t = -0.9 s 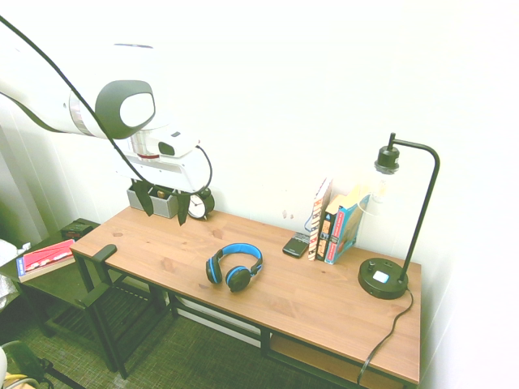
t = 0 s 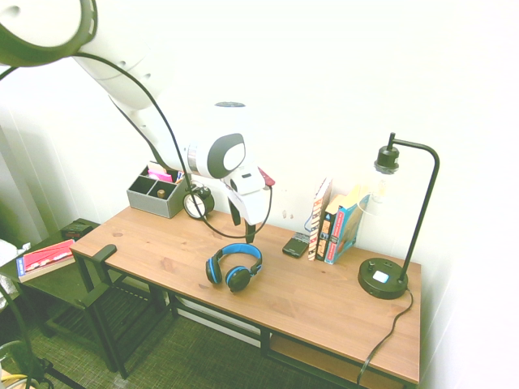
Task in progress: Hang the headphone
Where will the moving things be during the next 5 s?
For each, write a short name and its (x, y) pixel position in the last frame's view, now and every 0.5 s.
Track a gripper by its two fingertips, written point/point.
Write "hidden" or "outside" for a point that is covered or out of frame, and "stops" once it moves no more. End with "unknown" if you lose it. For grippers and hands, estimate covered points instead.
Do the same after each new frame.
blue and black headphones: (234, 267) (234, 267) (234, 267) (235, 266) (237, 262) (233, 252) (178, 241) (112, 252) (81, 293) (89, 300) (98, 301)
gripper: (249, 240)/(236, 223) (248, 247)/(244, 230) (250, 253)/(247, 236) (250, 253)/(247, 240) (250, 250)/(248, 242) (230, 227)/(230, 227) (170, 217)/(170, 217) (92, 234)/(91, 234) (63, 277)/(63, 277) (71, 286)/(71, 286) (78, 292)/(77, 291)

